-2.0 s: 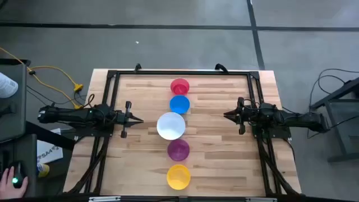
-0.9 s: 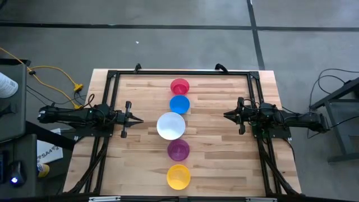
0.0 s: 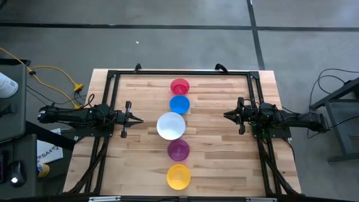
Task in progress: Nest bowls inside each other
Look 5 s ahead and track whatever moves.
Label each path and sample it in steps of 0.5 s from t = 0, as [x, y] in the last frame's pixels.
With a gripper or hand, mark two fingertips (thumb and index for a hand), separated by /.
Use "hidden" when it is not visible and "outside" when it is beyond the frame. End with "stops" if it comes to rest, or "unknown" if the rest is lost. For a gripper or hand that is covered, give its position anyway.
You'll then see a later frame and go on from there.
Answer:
robot's left gripper: [143, 122]/[143, 122] [143, 122]/[143, 122] [143, 122]/[143, 122] [143, 122]/[143, 122] [143, 121]/[143, 122] [142, 117]/[142, 117] [150, 111]/[150, 112] [155, 102]/[155, 103] [159, 95]/[159, 96] [167, 93]/[167, 94] [167, 89]/[167, 89]

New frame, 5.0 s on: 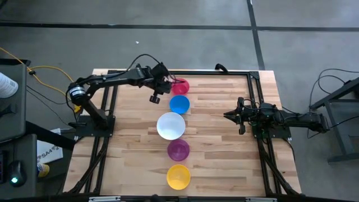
hand on the left: outside outside outside [148, 201]/[152, 198] [147, 201]/[151, 199] [146, 201]/[149, 200] [150, 201]/[153, 198] [153, 201]/[154, 196] [155, 200]/[157, 194] [159, 199]/[162, 193] [160, 198]/[163, 192]

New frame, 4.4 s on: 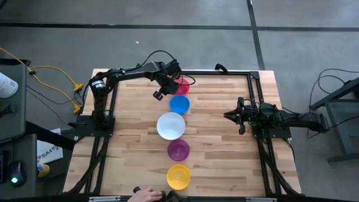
hand on the right: outside outside outside outside [171, 201]/[169, 197] [173, 201]/[171, 198] [174, 201]/[172, 198] [174, 201]/[172, 198] [174, 201]/[172, 198] [175, 201]/[173, 199] [178, 201]/[176, 200]

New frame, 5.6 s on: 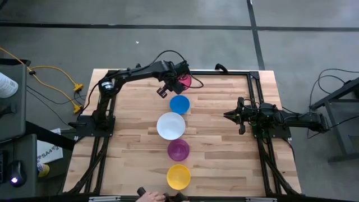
pink bowl: [182, 81] [177, 95] [176, 107] [169, 115] [168, 120] [170, 124] stops
robot's left gripper: [174, 87]/[174, 87] [169, 100]/[169, 100] [167, 112]/[167, 112] [162, 120]/[162, 120] [159, 126]/[159, 126] [163, 128]/[163, 128] [164, 130]/[164, 130] [165, 131]/[164, 131] stops

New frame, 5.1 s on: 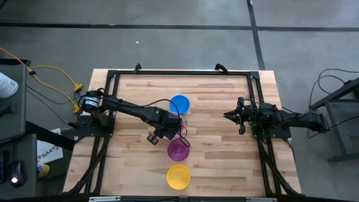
robot's left gripper: [167, 130]/[165, 133] [167, 130]/[165, 133] [166, 129]/[164, 132] [171, 121]/[170, 124] [174, 112]/[172, 115] [171, 102]/[169, 106] stops

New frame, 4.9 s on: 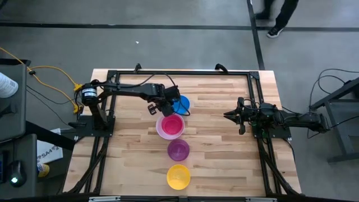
robot's left gripper: [170, 104]/[168, 106] [171, 103]/[168, 105] [171, 104]/[168, 106] [172, 105]/[169, 107] [172, 106]/[169, 108] [173, 107]/[170, 109] [172, 108]/[172, 108] [172, 106]/[172, 106] [173, 105]/[173, 105] [173, 102]/[173, 102] [169, 104]/[169, 104]

